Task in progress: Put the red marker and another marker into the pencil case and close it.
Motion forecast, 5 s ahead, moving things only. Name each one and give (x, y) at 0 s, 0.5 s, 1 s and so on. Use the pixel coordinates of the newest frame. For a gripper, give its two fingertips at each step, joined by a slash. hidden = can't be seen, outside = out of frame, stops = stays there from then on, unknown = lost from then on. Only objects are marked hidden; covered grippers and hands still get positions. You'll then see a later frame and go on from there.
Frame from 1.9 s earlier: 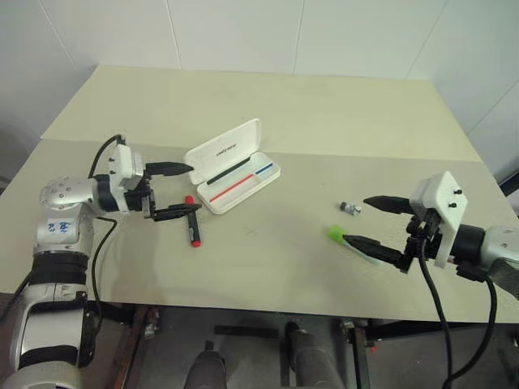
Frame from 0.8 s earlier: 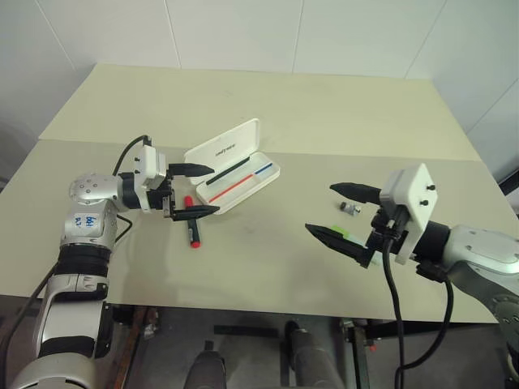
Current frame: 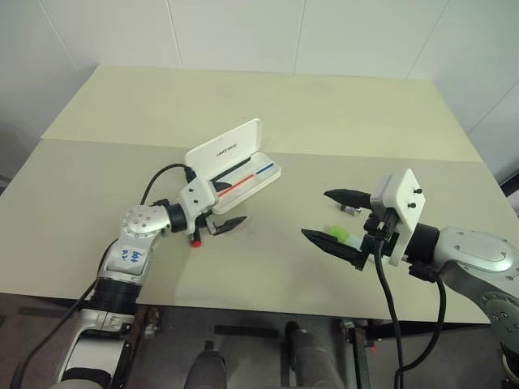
white pencil case: (234, 167) (234, 167) (234, 167) (235, 167) (239, 168) (251, 175) (260, 190) (262, 213) (261, 220) (266, 218) (267, 217)
left gripper: (232, 185)/(247, 216) (241, 186)/(257, 216) (242, 193)/(259, 222) (244, 197)/(254, 213) (245, 199)/(249, 206) (248, 208)/(252, 215) (248, 224)/(251, 233) (243, 244)/(245, 252) (242, 248)/(243, 256) (250, 247)/(250, 258) (256, 244)/(250, 278)
right gripper: (324, 194)/(301, 230) (325, 193)/(302, 229) (331, 191)/(306, 229) (331, 194)/(306, 231) (331, 194)/(307, 231) (332, 194)/(308, 231) (336, 194)/(310, 229) (336, 195)/(311, 231) (336, 196)/(311, 232) (333, 203)/(308, 239) (333, 201)/(308, 238)

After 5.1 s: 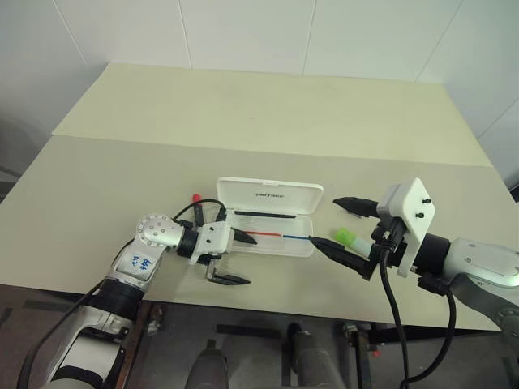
white pencil case: (268, 217) (271, 207) (268, 215) (264, 215) (262, 216) (262, 216) (262, 216) (262, 216) (262, 216) (258, 214) (253, 212)
red and black marker: (200, 220) (200, 220) (198, 220) (195, 221) (193, 221) (193, 221) (193, 221) (193, 221) (193, 221) (190, 219) (187, 217)
green-capped highlighter: (362, 247) (362, 247) (360, 246) (357, 245) (355, 245) (355, 245) (355, 245) (355, 245) (355, 245) (351, 242) (346, 238)
left gripper: (257, 243)/(251, 282) (261, 230)/(257, 268) (269, 227)/(264, 268) (279, 174)/(285, 221) (281, 119)/(301, 169) (227, 104)/(258, 138) (166, 134)/(198, 149) (165, 182)/(200, 192) (165, 203)/(200, 213) (173, 205)/(196, 212) (182, 207)/(193, 211)
right gripper: (332, 201)/(308, 237) (330, 202)/(306, 238) (330, 202)/(307, 237) (330, 202)/(307, 238) (327, 198)/(303, 236) (317, 196)/(295, 234) (309, 194)/(290, 233) (300, 199)/(282, 237) (300, 201)/(284, 239) (302, 200)/(285, 238) (304, 199)/(286, 236)

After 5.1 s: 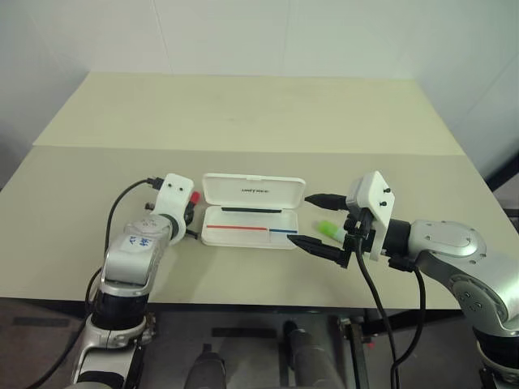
red and black marker: (187, 216) (189, 149) (235, 100) (292, 153) (271, 201) (266, 216) (267, 220) (264, 221) (263, 220) stops
small grey eraser: hidden (337, 204) (348, 207) (343, 206) (343, 206) (343, 206) (343, 206) (343, 206) (342, 206) (340, 206) (338, 206)
left gripper: (184, 207)/(192, 211) (188, 137)/(197, 142) (240, 90)/(248, 100) (299, 145)/(303, 159) (278, 195)/(280, 207) (274, 212)/(274, 221) (277, 214)/(276, 226) (276, 209)/(274, 234) (283, 207)/(282, 246) (297, 202)/(299, 245) (300, 188)/(305, 234)
right gripper: (304, 199)/(286, 236) (318, 195)/(297, 231) (329, 200)/(305, 235) (334, 204)/(308, 238) (336, 204)/(309, 236) (336, 204)/(309, 235) (336, 205)/(308, 236) (337, 205)/(308, 236) (337, 205)/(308, 236) (339, 205)/(311, 237) (348, 211)/(320, 241)

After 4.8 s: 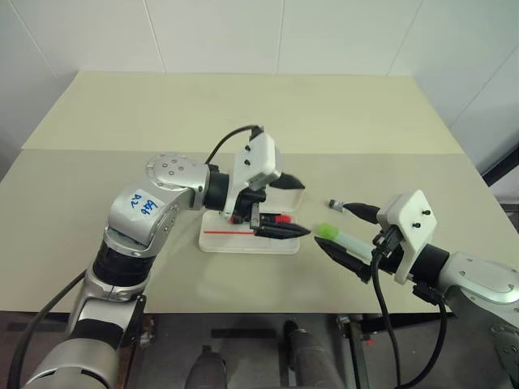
green-capped highlighter: (346, 241) (346, 241) (346, 241) (346, 241) (342, 241) (343, 235) (330, 223) (297, 224) (261, 226) (237, 238) (225, 239)
left gripper: (305, 187)/(311, 232) (292, 190)/(295, 238) (285, 204)/(285, 254) (282, 211)/(281, 261) (281, 210)/(281, 260) (279, 208)/(281, 257) (273, 206)/(274, 253) (245, 203)/(249, 248) (214, 202)/(222, 243) (208, 203)/(217, 243) (212, 199)/(221, 240)
right gripper: (342, 206)/(314, 237) (357, 218)/(330, 247) (364, 223)/(341, 248) (354, 229)/(334, 253) (345, 235)/(332, 248) (346, 229)/(336, 241) (333, 216)/(322, 231) (300, 216)/(290, 233) (264, 218)/(256, 236) (241, 230)/(234, 247) (229, 232)/(222, 248)

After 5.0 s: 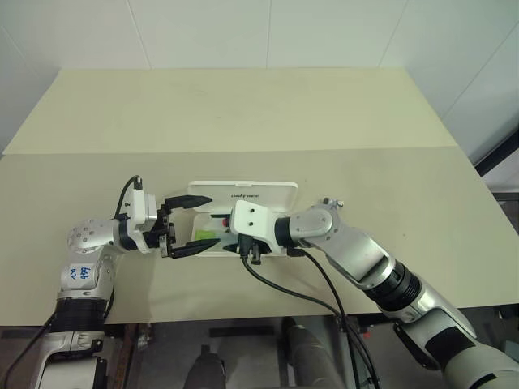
small grey eraser: (335, 204) (335, 204) (335, 204) (335, 204) (335, 204) (335, 204) (335, 204) (332, 202) (331, 202) (346, 184) (326, 168)
left gripper: (212, 199)/(221, 240) (220, 199)/(228, 240) (236, 199)/(243, 242) (260, 199)/(267, 244) (285, 199)/(291, 246) (305, 187)/(316, 232) (319, 188)/(333, 232) (323, 183)/(340, 226) (326, 180)/(344, 223) (315, 172)/(332, 215) (292, 175)/(302, 220)
right gripper: (229, 232)/(222, 248) (231, 224)/(225, 259) (251, 220)/(242, 264) (314, 207)/(298, 244) (378, 195)/(354, 224) (348, 192)/(331, 220) (345, 191)/(329, 215) (335, 194)/(324, 212) (333, 198)/(325, 208) (350, 180)/(342, 188) (329, 163)/(323, 173)

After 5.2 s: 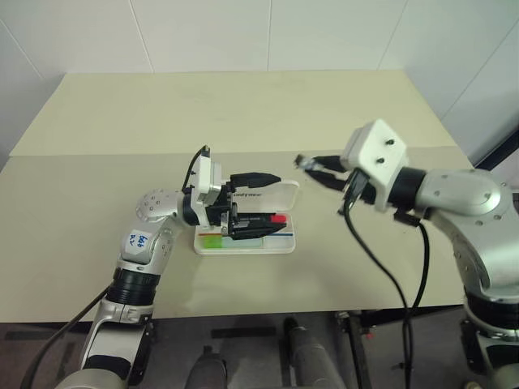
white pencil case: (246, 218) (246, 218) (246, 218) (246, 218) (246, 218) (246, 218) (246, 218) (246, 218) (246, 219) (248, 227) (248, 229)
small grey eraser: (307, 164) (281, 210) (278, 236) (277, 238) (283, 242) stops
left gripper: (281, 179)/(287, 225) (277, 187)/(280, 234) (272, 193)/(273, 239) (272, 193)/(273, 240) (276, 192)/(278, 240) (291, 182)/(294, 233) (295, 135)/(305, 185) (261, 100)/(276, 130) (231, 115)/(233, 120) (219, 175)/(220, 178) (218, 196)/(220, 199)
right gripper: (311, 159)/(304, 170) (283, 205)/(277, 216) (280, 230)/(276, 242) (276, 229)/(272, 249) (276, 218)/(270, 259) (290, 214)/(280, 258) (329, 188)/(310, 229) (354, 163)/(329, 202) (346, 153)/(320, 192) (343, 160)/(316, 195) (345, 164)/(318, 199)

